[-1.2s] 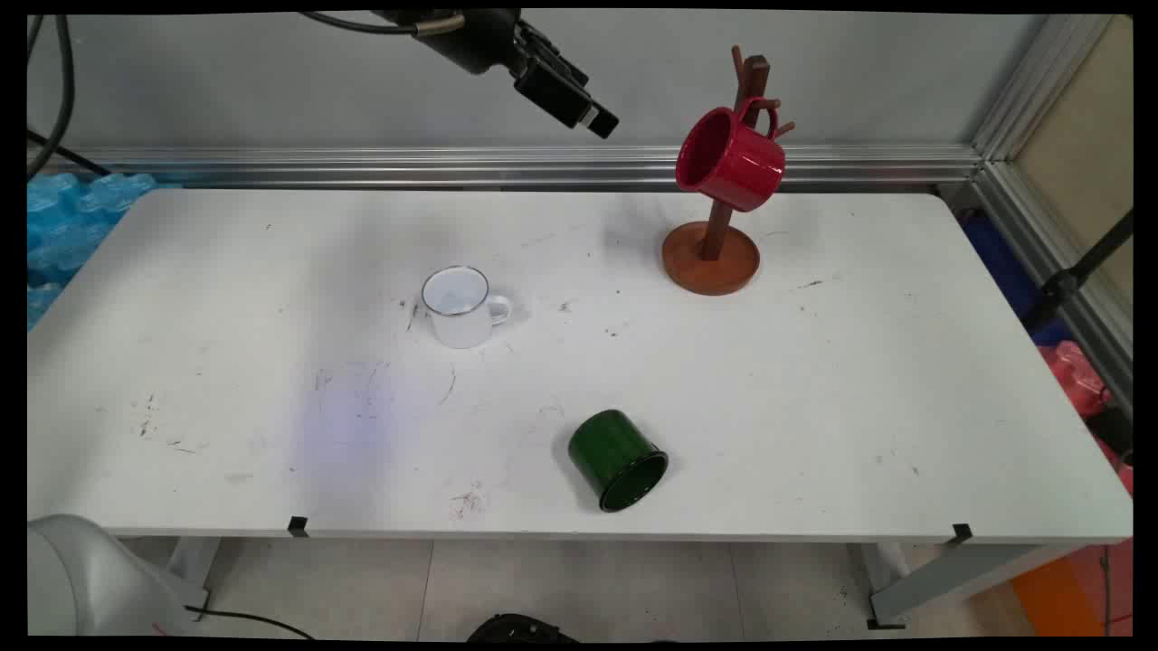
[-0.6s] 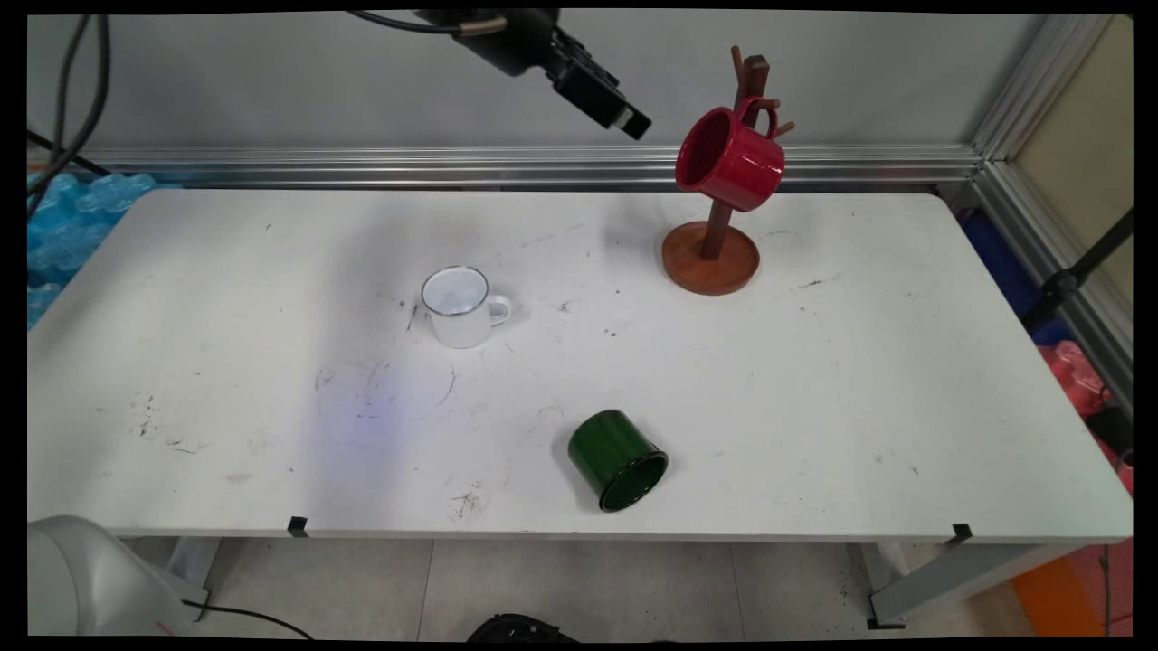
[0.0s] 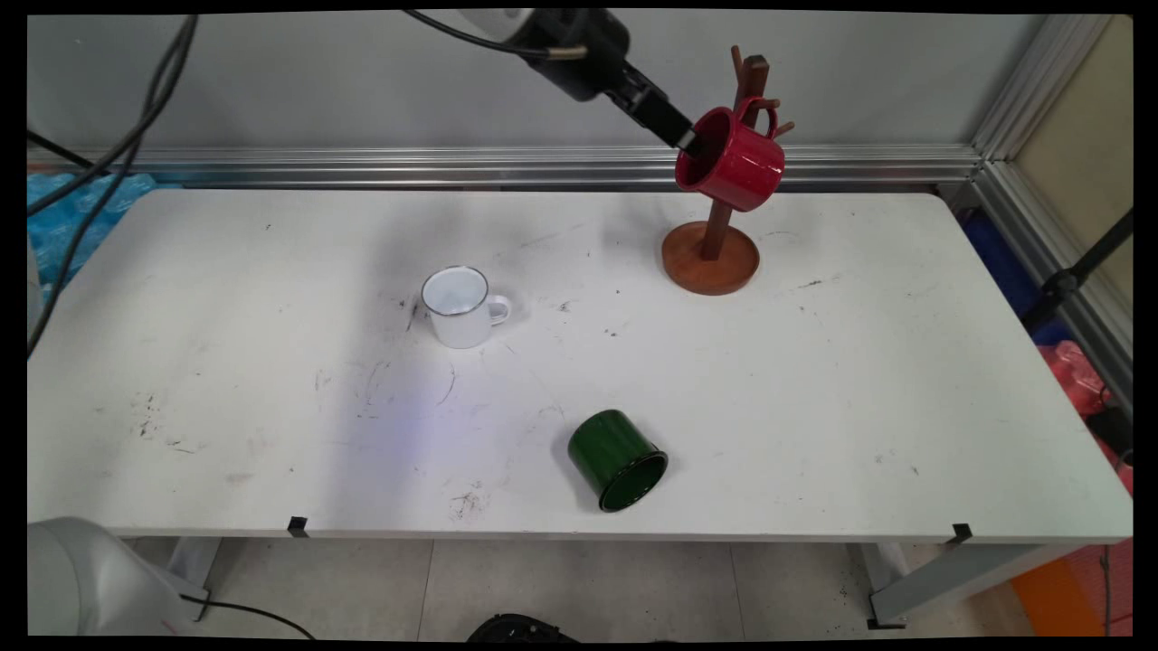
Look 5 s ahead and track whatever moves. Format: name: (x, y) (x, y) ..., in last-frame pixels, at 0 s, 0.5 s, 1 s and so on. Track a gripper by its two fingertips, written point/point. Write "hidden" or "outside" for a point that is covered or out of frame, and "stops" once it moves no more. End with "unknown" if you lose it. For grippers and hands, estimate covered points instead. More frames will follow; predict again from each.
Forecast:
red mug: (731, 156) (731, 156) (731, 156) (730, 155) (728, 154) (730, 153) (739, 143) (733, 144) (684, 151) (602, 163) (549, 183)
robot gripper: (700, 152)/(664, 103) (745, 167)/(708, 120) (764, 177)/(729, 131) (760, 177)/(731, 142) (753, 177)/(740, 163) (755, 176)/(743, 162) (764, 169)/(751, 155) (757, 172)/(744, 158) (706, 180)/(696, 165) (620, 193)/(615, 179) (564, 214)/(561, 199)

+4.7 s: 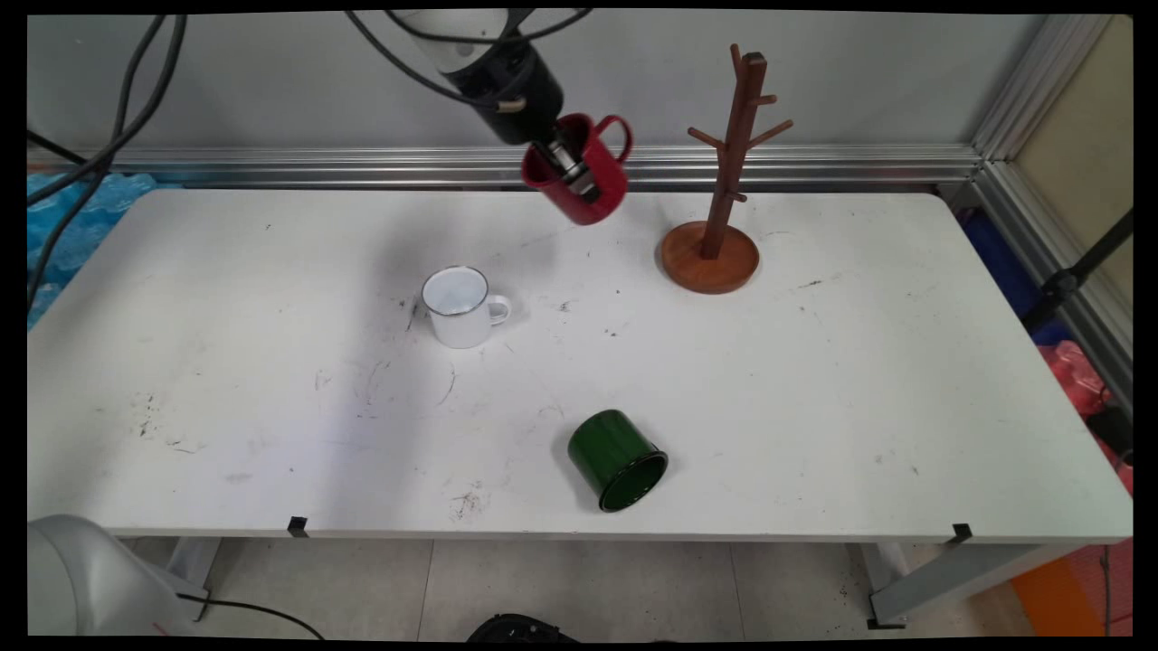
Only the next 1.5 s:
red mug: (577, 168) (535, 190) (527, 213) (522, 237)
robot gripper: (593, 199)/(590, 184) (549, 221)/(546, 206) (542, 242)/(538, 228) (536, 263)/(533, 250)

